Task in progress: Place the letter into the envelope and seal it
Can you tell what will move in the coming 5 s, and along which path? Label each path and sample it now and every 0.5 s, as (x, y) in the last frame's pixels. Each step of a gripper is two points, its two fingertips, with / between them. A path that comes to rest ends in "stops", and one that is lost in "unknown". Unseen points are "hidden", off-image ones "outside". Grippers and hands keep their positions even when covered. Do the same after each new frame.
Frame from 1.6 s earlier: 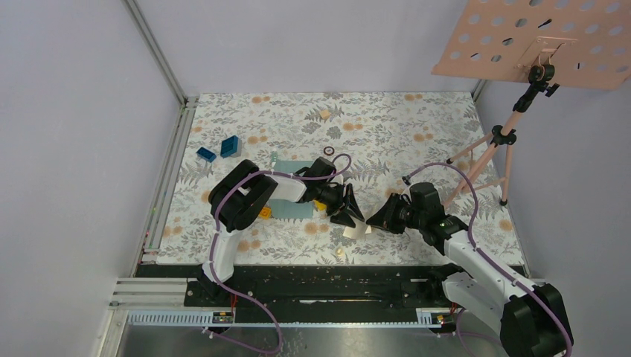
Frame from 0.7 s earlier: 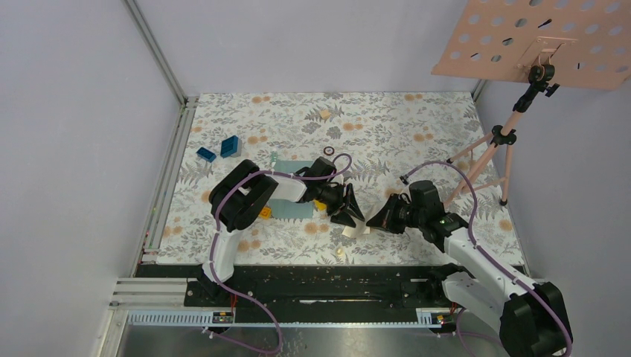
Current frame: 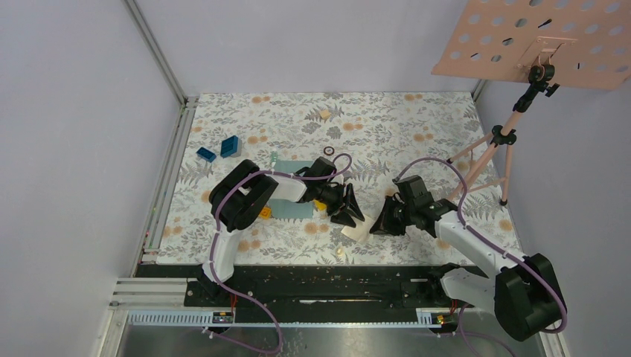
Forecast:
robot's left gripper: (356, 226)/(364, 220) (357, 225)/(365, 219) (357, 224)/(365, 218) (345, 219)/(353, 212) (346, 220)/(355, 213) (350, 219)/(358, 212) (351, 218)/(359, 212) (351, 217)/(358, 210) (351, 219)/(359, 212) (351, 219)/(359, 213) (351, 223)/(356, 220)
robot's right gripper: (371, 231)/(371, 231) (367, 233)/(367, 233) (361, 233)/(361, 233) (359, 233)/(359, 233) (359, 233)/(359, 233) (355, 224)/(355, 224) (353, 224)/(353, 224) (353, 224)/(353, 224) (355, 222)/(355, 222) (360, 223)/(360, 223) (360, 223)/(360, 223)

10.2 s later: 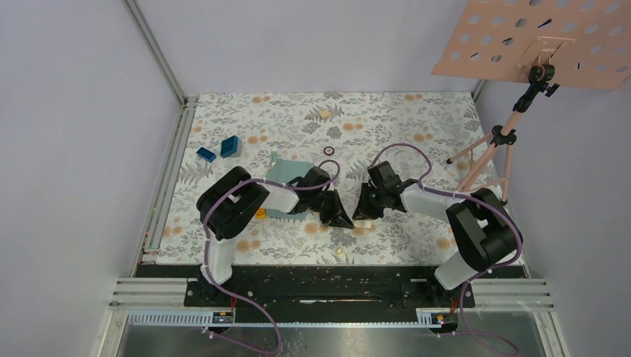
cream paper letter: (364, 218) (363, 215) (363, 212) (367, 212) (369, 211) (393, 213) (395, 212) (395, 211) (390, 212) (379, 218) (375, 220)
robot's left gripper: (354, 227)/(354, 226) (356, 224)/(356, 224) (352, 208)/(353, 208) (357, 206)/(358, 206) (359, 206)/(360, 206) (359, 206)/(360, 206) (365, 207)/(365, 207) (387, 216)/(389, 215) (380, 218)/(381, 218) (367, 226)/(368, 226) (365, 228)/(366, 228)
robot's right gripper: (354, 217)/(355, 218) (354, 217)/(355, 218) (354, 218)/(354, 218) (354, 218)/(354, 218) (354, 218)/(354, 218) (354, 209)/(356, 210) (404, 200)/(418, 207) (406, 210)/(419, 218) (401, 205)/(411, 212) (393, 213)/(395, 215) (390, 217)/(391, 218)

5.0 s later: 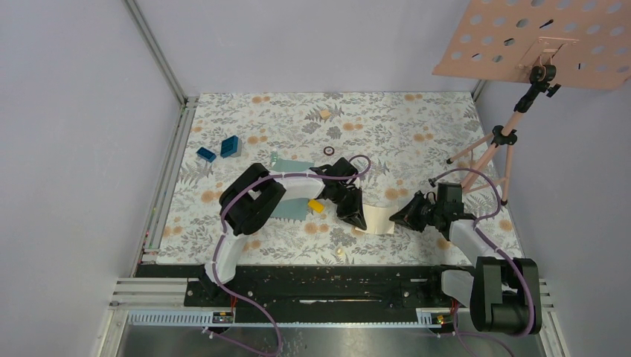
cream paper letter: (375, 220) (369, 222) (369, 221) (369, 221) (368, 221) (365, 222) (362, 221) (362, 221) (357, 223) stops
robot's left gripper: (365, 228)/(366, 228) (365, 229)/(366, 229) (367, 233)/(368, 232) (369, 232)/(369, 232) (371, 233)/(372, 233) (365, 230)/(365, 230) (352, 208)/(352, 208) (350, 217)/(351, 216) stops
robot's right gripper: (390, 218)/(391, 218) (381, 218)/(381, 218) (382, 218)/(382, 218) (383, 217)/(383, 217) (379, 217)/(379, 217) (376, 220)/(376, 220) (377, 219)/(377, 219) (376, 218)/(376, 218) (362, 216)/(362, 216) (351, 217)/(351, 217) (349, 218)/(353, 220)

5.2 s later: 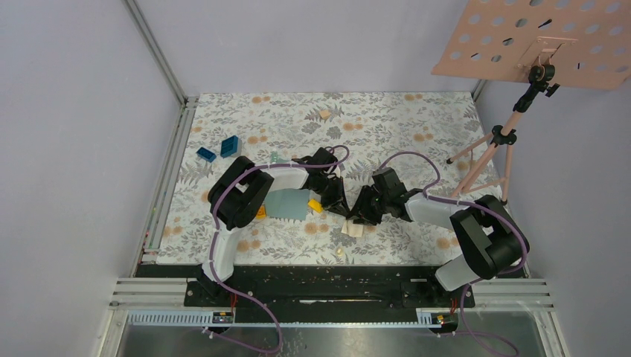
robot's left gripper: (351, 217)/(351, 216) (346, 214)/(346, 214) (335, 224)/(337, 223) (341, 232)/(347, 231) (343, 226)/(347, 225) (347, 228)/(348, 228) (346, 227)/(347, 227) (352, 219)/(353, 219) (353, 225)/(354, 225) stops
robot's right gripper: (347, 217)/(354, 221) (344, 215)/(353, 220) (347, 215)/(351, 217) (350, 216)/(350, 216) (350, 215)/(350, 215) (350, 215)/(350, 215) (350, 215)/(350, 215) (350, 215)/(350, 215) (350, 215)/(350, 215) (359, 210)/(359, 210) (361, 222)/(361, 222)

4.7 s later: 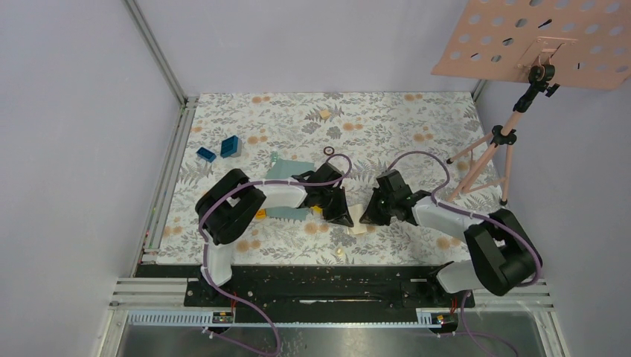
cream paper letter: (357, 220) (357, 219) (357, 219) (357, 219) (357, 219) (357, 218) (357, 218) (357, 218) (352, 217) (352, 220) (356, 198)
robot's left gripper: (352, 225)/(353, 225) (351, 225)/(352, 225) (351, 224)/(351, 224) (351, 224)/(352, 224) (352, 225)/(352, 225) (352, 225)/(352, 224) (352, 224)/(352, 224) (351, 224)/(352, 224) (347, 225)/(348, 225) (347, 225)/(348, 224) (328, 206)/(342, 203)
robot's right gripper: (361, 220)/(361, 220) (363, 219)/(363, 219) (366, 223)/(366, 223) (361, 212)/(361, 212) (358, 207)/(358, 207) (357, 200)/(357, 200) (354, 204)/(354, 204) (354, 212)/(368, 218) (354, 215)/(359, 219) (354, 224)/(354, 224) (357, 204)/(357, 204)

